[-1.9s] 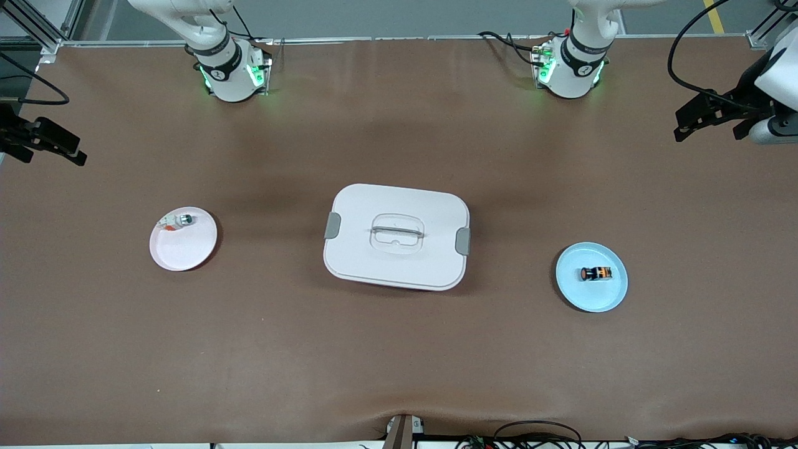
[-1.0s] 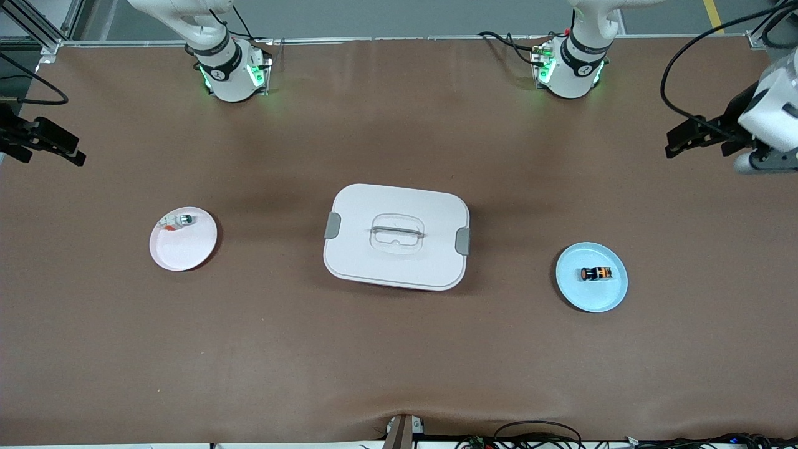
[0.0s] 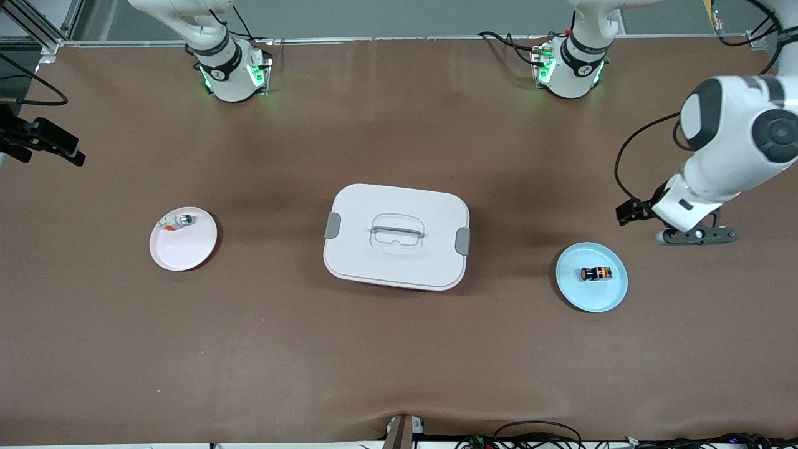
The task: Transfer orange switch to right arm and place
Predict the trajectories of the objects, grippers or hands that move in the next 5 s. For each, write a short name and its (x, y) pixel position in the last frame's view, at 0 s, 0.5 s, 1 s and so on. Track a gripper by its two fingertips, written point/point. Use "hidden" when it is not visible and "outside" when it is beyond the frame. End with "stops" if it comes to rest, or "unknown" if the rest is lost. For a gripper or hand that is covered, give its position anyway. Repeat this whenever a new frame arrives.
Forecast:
orange and black switch: (596, 273) (596, 273) (596, 273) (596, 273) (596, 273) (596, 273) (596, 273) (597, 273) (600, 259) (562, 247) (499, 239)
robot's left gripper: (622, 222)/(663, 221) (599, 248)/(636, 248) (587, 263)/(622, 263) (585, 269)/(619, 269) (585, 275)/(618, 275) (581, 277)/(613, 277) (584, 277)/(609, 277) (586, 280)/(611, 280) (592, 267)/(620, 267) (556, 255)/(584, 249) (491, 248)/(513, 233)

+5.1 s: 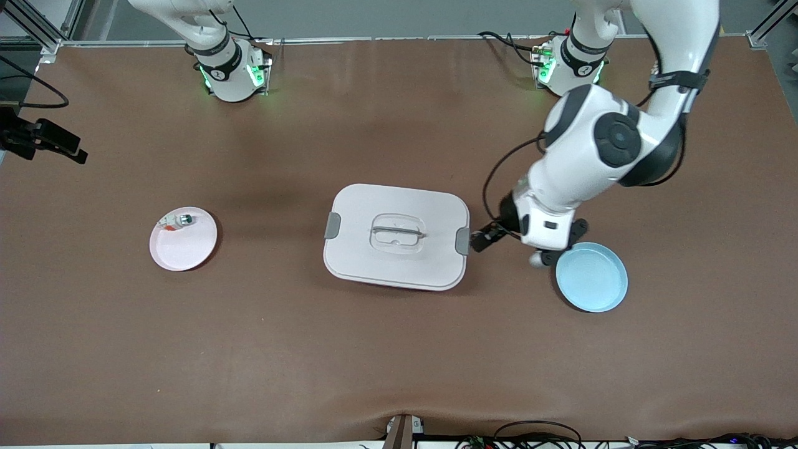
orange and black switch: (485, 237) (407, 218) (366, 189) (348, 178) stops
robot's left gripper: (473, 246)/(494, 229) (398, 227)/(415, 204) (359, 206)/(370, 179) (344, 197)/(351, 168) (343, 198)/(347, 169) stops
robot's right gripper: (36, 156)/(84, 160) (63, 177)/(108, 181) (93, 190)/(133, 192) (184, 197)/(216, 194) (244, 183)/(270, 179) (285, 171)/(309, 163) (305, 176)/(330, 165) (318, 180)/(344, 168) (327, 183)/(353, 170) stops

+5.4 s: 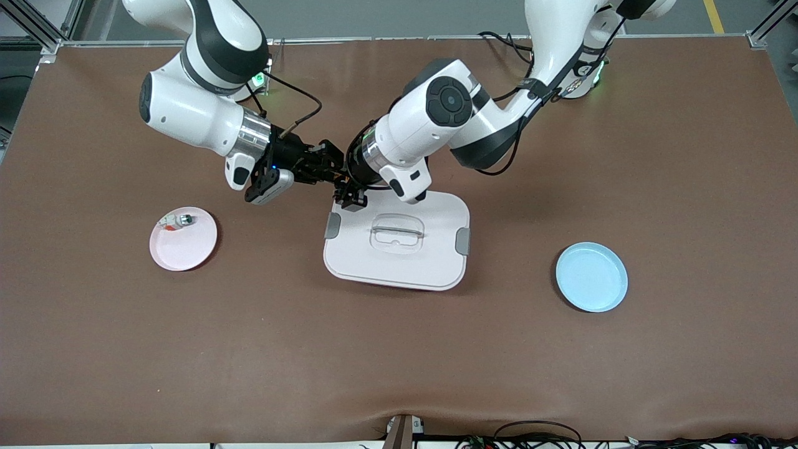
orange and black switch: (342, 181) (342, 182) (329, 192) (298, 199) (251, 204) (228, 209) (202, 214) (184, 221) (183, 231) (181, 240) (180, 245)
robot's left gripper: (339, 201)/(343, 171) (339, 202)/(343, 171) (351, 218)/(354, 177) (406, 230)/(419, 191) (514, 231)/(544, 200) (622, 232)/(664, 209) (670, 207)/(718, 188) (684, 183)/(736, 171) (680, 169)/(733, 163) stops
robot's right gripper: (343, 180)/(354, 174) (343, 180)/(354, 174) (333, 188)/(345, 180) (295, 195)/(307, 184) (239, 206)/(250, 192) (214, 211)/(223, 196) (185, 222)/(192, 208) (174, 226)/(179, 211) (175, 238)/(179, 224) (172, 247)/(176, 233) (171, 252)/(175, 238)

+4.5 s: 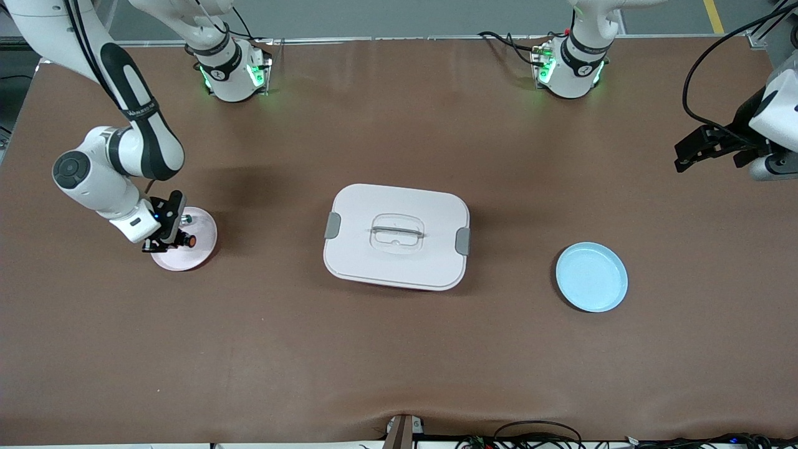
robot's right gripper: (173, 246)/(177, 233) (171, 252)/(175, 238) (173, 253)/(177, 239) (174, 254)/(178, 241) (165, 262)/(173, 236) (160, 262)/(168, 231) (146, 251)/(160, 219) (135, 231)/(159, 204) (132, 207)/(167, 190) (110, 185)/(150, 177) (107, 180)/(148, 175)

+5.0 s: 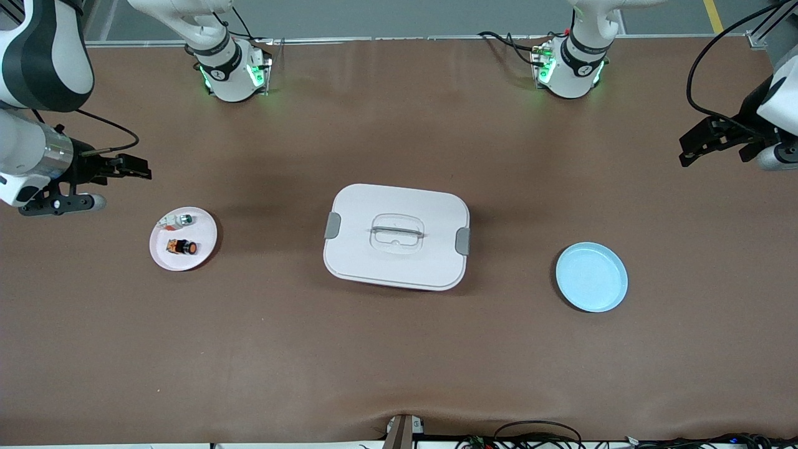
robot's left gripper: (684, 162)/(739, 158) (677, 161)/(733, 157) (671, 155)/(725, 153) stops
robot's right gripper: (107, 180)/(148, 175) (96, 173)/(138, 169) (78, 170)/(123, 169) (62, 155)/(108, 155) (59, 151)/(105, 151) (66, 153)/(110, 152) (72, 158)/(120, 156) (62, 157)/(108, 157) (58, 158)/(105, 157) (44, 152)/(94, 152) (43, 150)/(93, 150)

